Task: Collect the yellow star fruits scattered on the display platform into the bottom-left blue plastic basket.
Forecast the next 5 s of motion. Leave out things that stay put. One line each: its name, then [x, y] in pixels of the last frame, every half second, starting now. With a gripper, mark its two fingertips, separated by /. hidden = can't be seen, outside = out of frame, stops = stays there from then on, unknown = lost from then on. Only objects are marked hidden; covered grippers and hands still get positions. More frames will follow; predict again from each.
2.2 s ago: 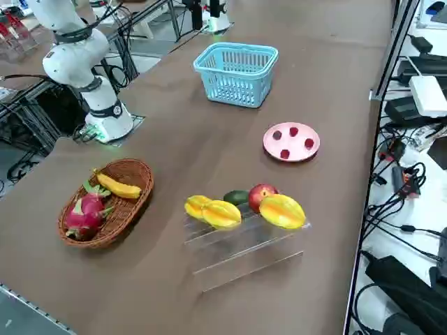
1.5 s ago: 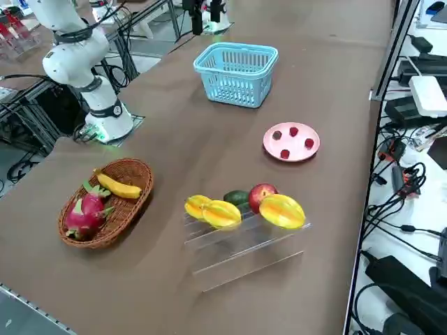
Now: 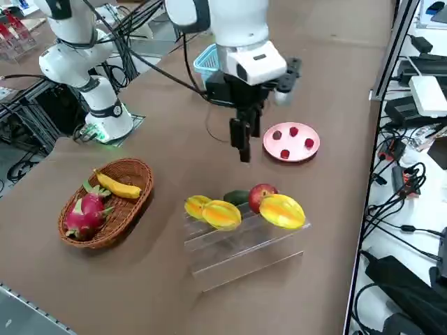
yellow star fruit: [282, 211] [282, 211] [282, 211] [282, 211] [282, 211] [282, 211] [283, 211] [282, 200] [274, 153] [266, 107] [258, 70]
gripper: [246, 161]/[257, 137] [265, 183]/[275, 157] [263, 211]/[276, 183] [264, 219]/[279, 189] [268, 218]/[284, 188] [271, 221]/[287, 192] [278, 216]/[287, 200] [281, 212]/[285, 205] [274, 204]/[278, 197] [261, 129]/[266, 124] [259, 57]/[264, 54]

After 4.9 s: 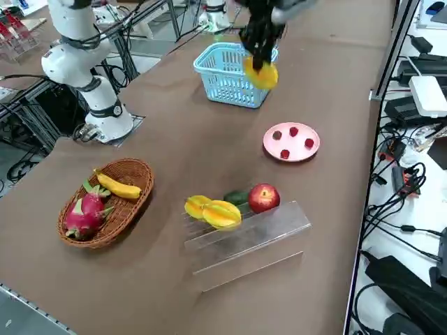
yellow star fruit: [261, 72] [249, 65] [238, 59] [229, 66] [226, 77] stops
gripper: [259, 69]/[264, 66] [249, 41]/[253, 39] [235, 45]/[238, 44] [226, 51]/[238, 47] [230, 55]/[249, 47] [220, 85]/[240, 73] [200, 149]/[217, 128] [202, 196]/[215, 169] [206, 216]/[218, 188] [212, 219]/[226, 191] [214, 223]/[227, 194]

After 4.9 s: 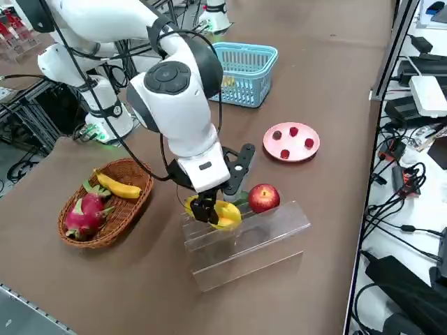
yellow star fruit: [221, 214] [221, 214] [221, 212] [220, 206] [218, 201] [222, 174] [229, 125] [237, 75] [240, 58] [239, 72] [238, 85]
gripper: [213, 222]/[227, 194] [216, 225]/[229, 197] [218, 224]/[231, 197] [223, 218]/[229, 207] [224, 212]/[227, 205] [215, 159]/[218, 153] [219, 94]/[222, 90] [240, 54]/[244, 52] [238, 53]/[242, 51] [226, 58]/[239, 50] [233, 55]/[250, 46]

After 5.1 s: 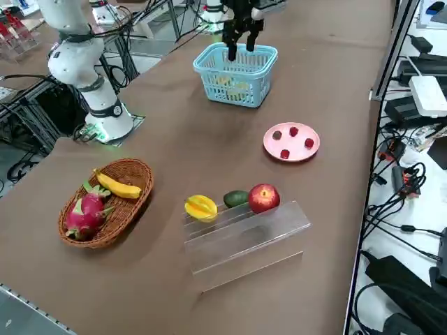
yellow star fruit: [200, 208] [200, 208] [200, 208] [200, 208] [200, 208] [200, 208] [200, 208] [200, 208] [200, 209] [200, 196] [205, 161]
gripper: [231, 61]/[250, 53] [222, 110]/[242, 99] [207, 168]/[228, 151] [184, 197]/[207, 180] [178, 201]/[202, 184] [181, 203]/[204, 186] [180, 213]/[203, 196] [184, 214]/[205, 199] [194, 209]/[201, 204] [193, 202]/[198, 198] [197, 144]/[203, 141]

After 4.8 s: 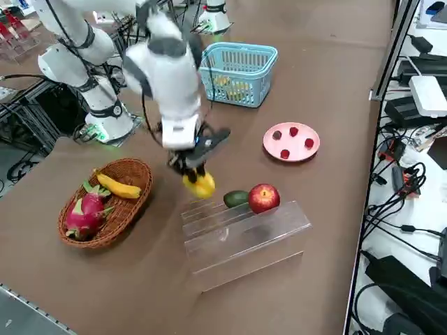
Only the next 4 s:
yellow star fruit: [199, 183] [212, 140] [225, 97] [237, 54] [233, 66] [228, 78] [225, 87] stops
gripper: [194, 181]/[199, 178] [206, 106]/[211, 104] [230, 52]/[234, 51] [236, 49]/[239, 48] [226, 56]/[236, 54] [213, 40]/[234, 36] [185, 36]/[210, 29] [167, 33]/[191, 21] [187, 28]/[208, 15]

